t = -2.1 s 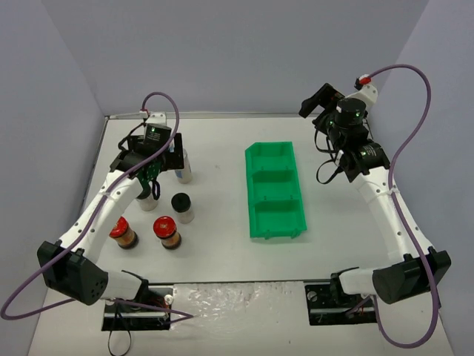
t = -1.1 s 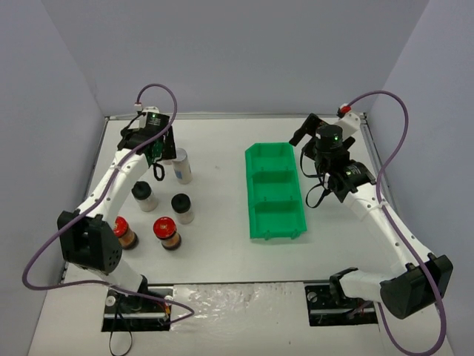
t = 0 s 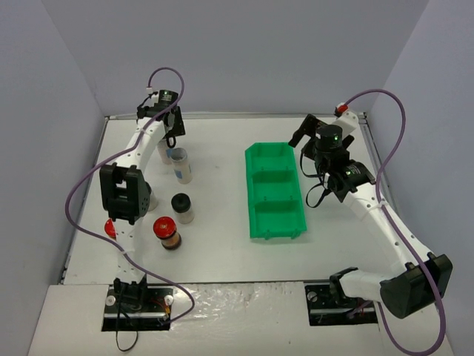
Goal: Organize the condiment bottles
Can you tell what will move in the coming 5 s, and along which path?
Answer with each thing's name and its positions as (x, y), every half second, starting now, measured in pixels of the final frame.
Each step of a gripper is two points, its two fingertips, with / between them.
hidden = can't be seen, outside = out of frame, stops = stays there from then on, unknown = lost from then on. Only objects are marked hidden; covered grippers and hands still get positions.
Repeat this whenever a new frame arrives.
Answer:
silver-lid bottle with blue label: (165, 148) (167, 147) (178, 136) (221, 132) (260, 132) (272, 148) (279, 149) (282, 150) hidden hidden (285, 151)
robot's left gripper: (152, 138)/(176, 134) (159, 143)/(171, 140) (169, 136)/(182, 135) (216, 105)/(230, 108) (259, 126)/(271, 132) (270, 141)/(281, 147) (275, 147)/(286, 153) (279, 148)/(289, 154) (279, 149)/(295, 160) (266, 147)/(284, 161) (230, 129)/(253, 141)
robot's right gripper: (296, 134)/(320, 146) (295, 135)/(319, 148) (295, 139)/(319, 151) (305, 145)/(329, 159) (323, 145)/(346, 164) (323, 152)/(346, 170) (325, 155)/(348, 173) (325, 158)/(348, 176) stops

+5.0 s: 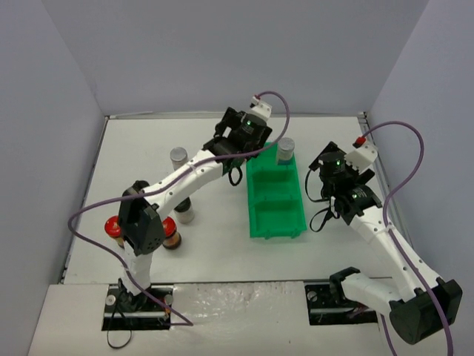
silver-lid bottle with blue label: (181, 165) (181, 165) (181, 165) (181, 165) (181, 165) (197, 161) (233, 145) (250, 143) (261, 147) (261, 151) (261, 151)
robot's left gripper: (225, 129)/(249, 140) (151, 137)/(178, 136) (162, 154)/(187, 150) (168, 163)/(192, 160) (175, 164)/(188, 164) (193, 153)/(207, 155) (231, 131)/(244, 136) (253, 140)/(265, 146) (258, 148)/(269, 154) (258, 151)/(269, 157) (258, 154)/(269, 160)
robot's right gripper: (323, 161)/(346, 178) (315, 162)/(338, 178) (313, 161)/(336, 177) (313, 161)/(336, 177) (312, 161)/(335, 177) (312, 160)/(334, 177) (317, 158)/(340, 175) (320, 158)/(342, 175) stops

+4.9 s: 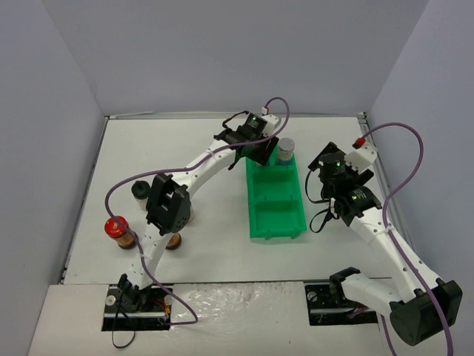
black-lid shaker: (183, 208) (183, 208) (183, 208) (183, 208) (183, 208) (183, 208) (183, 208) (184, 208) (192, 198) (221, 162) (252, 160)
robot's left gripper: (258, 153)/(269, 160) (257, 150)/(275, 161) (254, 149)/(273, 161) (217, 140)/(241, 149) (167, 163)/(194, 165) (159, 183)/(185, 180) (169, 200)/(194, 196) (176, 206)/(193, 203) (180, 205)/(194, 203) (208, 156)/(224, 158) (247, 155)/(261, 161)
robot's right gripper: (322, 160)/(344, 178) (322, 160)/(344, 178) (322, 160)/(344, 178) (321, 161)/(344, 178) (317, 162)/(340, 178) (314, 163)/(337, 179) (313, 163)/(336, 180) (313, 164)/(335, 180) (313, 164)/(335, 180) (313, 163)/(335, 180) (322, 162)/(344, 180)

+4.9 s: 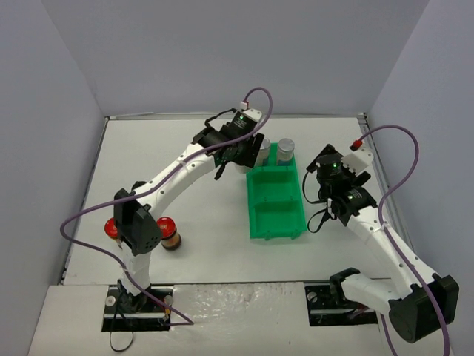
black-lid shaker: (244, 159) (271, 165) (282, 174) (285, 178) stops
robot's left gripper: (238, 154)/(252, 159) (264, 157)/(277, 166) (281, 170)/(291, 179) (282, 175)/(293, 184) (282, 178)/(292, 188) (280, 176)/(296, 190) (270, 174)/(287, 189) (212, 156)/(237, 163) (133, 164)/(159, 159) (128, 185)/(151, 175) (135, 196)/(158, 184)
robot's right gripper: (320, 162)/(342, 179) (326, 164)/(348, 182) (338, 170)/(358, 191) (338, 172)/(359, 193) (338, 172)/(359, 193) (338, 172)/(359, 193) (338, 172)/(359, 193) (337, 172)/(358, 193) (331, 171)/(352, 191) stops

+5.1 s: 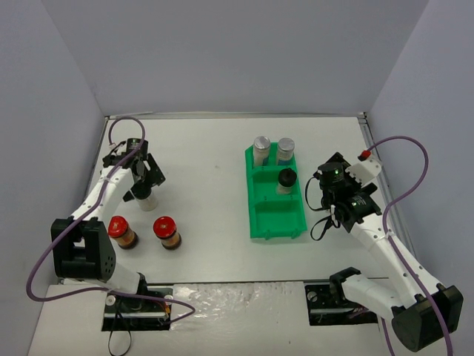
black-lid shaker: (144, 196) (144, 196) (144, 196) (168, 179) (220, 146) (245, 164) (262, 178) (263, 182) (264, 182) (267, 181) (269, 180)
robot's left gripper: (136, 196)/(158, 185) (135, 200)/(156, 187) (140, 199)/(153, 191) (154, 174)/(168, 170) (215, 147)/(230, 151) (249, 163)/(262, 171) (258, 176)/(270, 184) (261, 181)/(272, 189) (261, 186)/(271, 193) (265, 191)/(265, 191) (258, 187)/(265, 193)

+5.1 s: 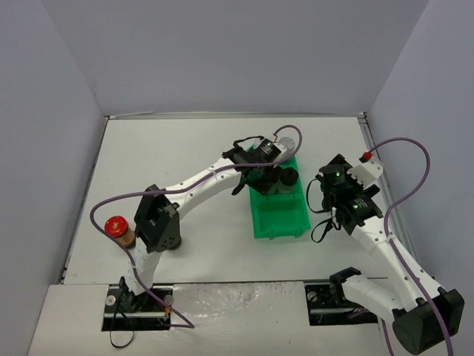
red-lid sauce jar: (167, 233) (167, 233) (167, 233) (167, 233) (168, 232) (179, 214) (201, 200) (243, 188) (274, 196) (288, 212) (293, 214)
robot's left gripper: (254, 182)/(265, 190) (209, 169)/(232, 177) (156, 207)/(185, 205) (148, 229)/(175, 223) (160, 238)/(180, 233) (163, 234)/(181, 230) (189, 196)/(207, 198) (237, 184)/(253, 192) (271, 197)/(284, 209) (282, 206)/(294, 219) (287, 211)/(298, 224)
robot's right gripper: (332, 172)/(353, 191) (329, 173)/(351, 192) (325, 174)/(346, 193) (322, 173)/(343, 191) (321, 173)/(343, 191) (321, 173)/(343, 191) (323, 172)/(344, 190) (339, 172)/(359, 193) (352, 175)/(371, 197) (354, 176)/(373, 198) (356, 180)/(375, 203)

